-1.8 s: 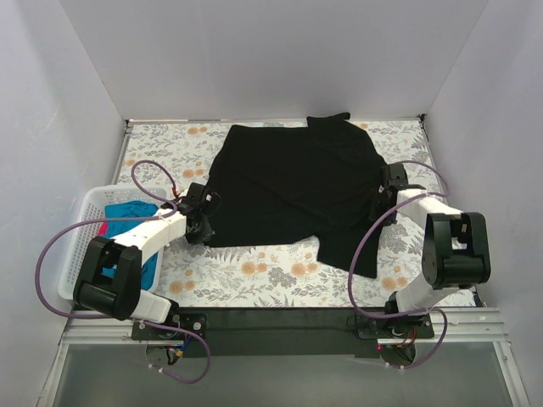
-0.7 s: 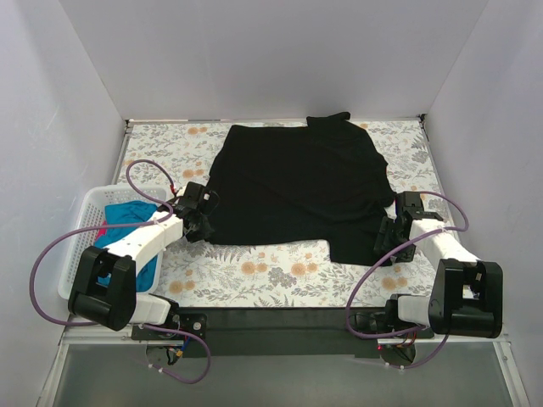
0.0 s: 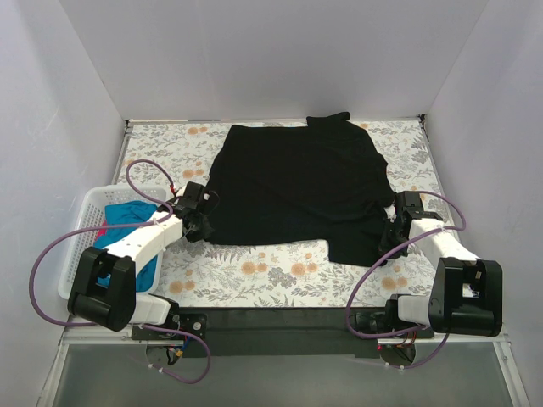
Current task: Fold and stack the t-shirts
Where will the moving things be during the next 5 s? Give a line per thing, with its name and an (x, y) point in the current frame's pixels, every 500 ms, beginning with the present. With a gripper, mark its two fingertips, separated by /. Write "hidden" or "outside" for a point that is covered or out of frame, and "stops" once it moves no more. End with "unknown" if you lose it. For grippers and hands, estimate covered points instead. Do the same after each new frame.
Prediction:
black t-shirt: (301, 188) (300, 184) (309, 143) (302, 202) (291, 235) (283, 224) (283, 220) (281, 224) (280, 226) stops
robot's left gripper: (203, 236)/(205, 236) (202, 218)/(204, 218) (149, 118)/(151, 117) (129, 91)/(131, 90) (207, 160)/(209, 159) (204, 162)/(206, 162) (204, 152)/(205, 152) (200, 155)/(202, 154) (198, 156)/(199, 155) (197, 169)/(199, 168) (194, 167)/(196, 165)
robot's right gripper: (380, 256)/(381, 256) (387, 218)/(387, 218) (486, 115)/(486, 115) (536, 85)/(536, 85) (392, 142)/(392, 142) (373, 147)/(373, 147) (376, 146)/(376, 146) (372, 179)/(372, 179) (368, 190)/(368, 190) (362, 206)/(362, 206) (363, 204)/(363, 204)

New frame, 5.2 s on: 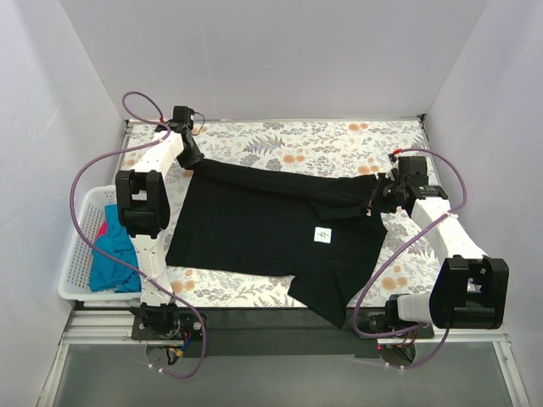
robot's left gripper: (193, 169)/(196, 168) (193, 189)/(196, 188) (185, 189)/(201, 180) (187, 170)/(203, 161) (193, 176)/(208, 169) (194, 178)/(208, 171) (191, 172)/(210, 162) (192, 177)/(213, 167) (189, 219)/(211, 210) stops
robot's right gripper: (363, 205)/(363, 205) (364, 217)/(364, 217) (358, 211)/(373, 217) (369, 181)/(382, 188) (366, 180)/(373, 185) (380, 175)/(380, 175) (381, 168)/(390, 172) (322, 197)/(328, 195) (317, 217)/(324, 214) (320, 213)/(320, 213) (314, 211)/(314, 211)

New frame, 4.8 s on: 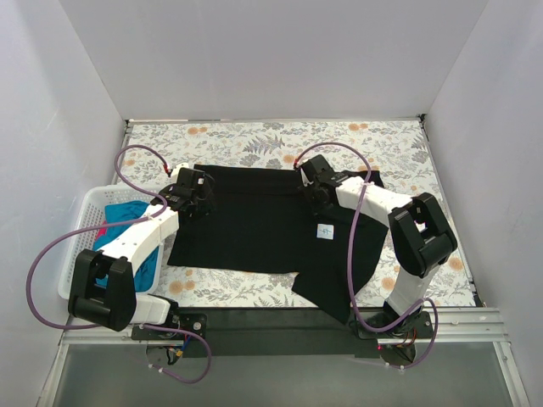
robot's left gripper: (189, 216)/(211, 207) (190, 216)/(212, 207) (198, 186)/(219, 175) (201, 180)/(217, 171) (202, 178)/(218, 170) (202, 179)/(217, 171) (201, 180)/(215, 172) (201, 180)/(216, 171) (198, 178)/(217, 168) (213, 189)/(235, 180) (278, 215)/(301, 212)
robot's right gripper: (316, 210)/(316, 210) (308, 221)/(310, 220) (355, 177)/(366, 180) (376, 171)/(384, 179) (372, 173)/(378, 182) (372, 170)/(376, 176) (377, 179)/(377, 179) (379, 183)/(379, 183) (384, 175)/(389, 179) (360, 212)/(366, 215) (357, 223)/(362, 226)

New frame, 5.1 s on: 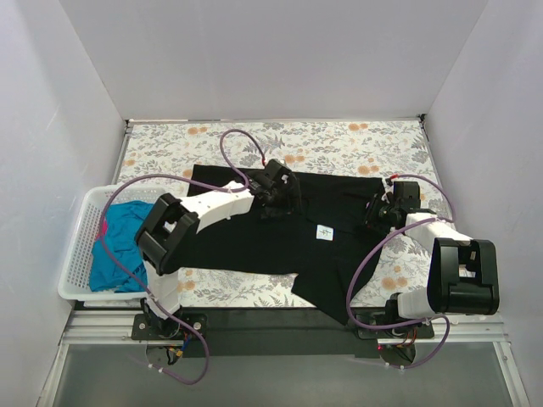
black t-shirt: (282, 230) (282, 230) (282, 230) (282, 230) (282, 231) (282, 231) (282, 232) (283, 232) (283, 232) (286, 229) (292, 224)
robot's left gripper: (280, 216)/(302, 213) (297, 216)/(315, 214) (307, 216)/(312, 215) (311, 214)/(313, 214) (310, 214)/(311, 214) (312, 209)/(314, 209) (307, 218)/(309, 218) (285, 207)/(302, 205) (222, 171)/(231, 165) (216, 175)/(224, 170) (202, 177)/(216, 168)
robot's right gripper: (357, 223)/(362, 226) (356, 229)/(360, 231) (358, 232)/(358, 232) (359, 230)/(359, 230) (360, 232)/(360, 232) (361, 229)/(361, 229) (359, 243)/(359, 243) (364, 212)/(374, 217) (370, 189)/(375, 192) (376, 176)/(379, 180) (379, 169)/(383, 172)

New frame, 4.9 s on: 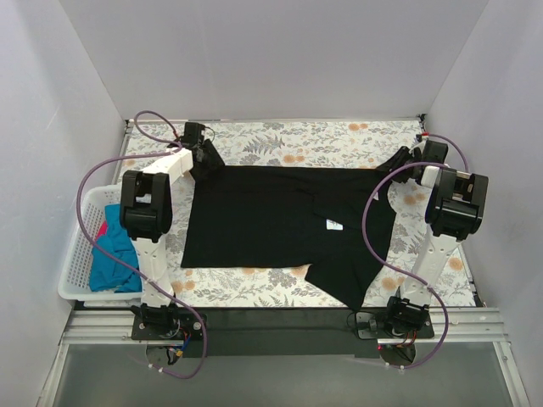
robot's left gripper: (207, 177)/(221, 168) (198, 177)/(209, 170) (198, 185)/(206, 180) (195, 186)/(202, 182) (195, 186)/(204, 181) (194, 186)/(203, 181) (194, 186)/(203, 181) (192, 188)/(200, 184) (187, 187)/(201, 180) (194, 180)/(206, 173) (200, 179)/(209, 173)
robot's right gripper: (378, 169)/(382, 172) (378, 167)/(382, 170) (366, 186)/(371, 189) (373, 188)/(379, 191) (324, 186)/(335, 185) (310, 210)/(318, 207) (316, 210)/(316, 210) (319, 209)/(319, 209) (307, 213)/(314, 207) (380, 166)/(392, 168) (376, 172)/(382, 176)

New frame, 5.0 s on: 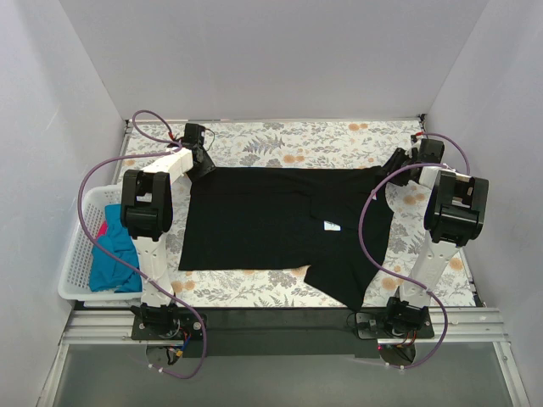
black t-shirt: (290, 226) (290, 225) (292, 219) (294, 214) (294, 213) (295, 211) (298, 204) (301, 198) stops
robot's left gripper: (200, 179)/(209, 173) (200, 178)/(208, 173) (201, 175)/(208, 170) (204, 170)/(216, 159) (196, 159)/(215, 145) (192, 207)/(214, 193) (191, 229)/(213, 215) (199, 257)/(219, 247) (201, 263)/(215, 256) (206, 261)/(214, 258) (206, 256)/(208, 256)
robot's right gripper: (376, 173)/(382, 177) (375, 172)/(375, 172) (382, 170)/(382, 170) (384, 156)/(387, 159) (387, 146)/(395, 149) (351, 190)/(357, 192) (348, 168)/(356, 171) (363, 174)/(380, 179) (358, 218)/(375, 222) (359, 221)/(376, 225) (369, 234)/(386, 238)

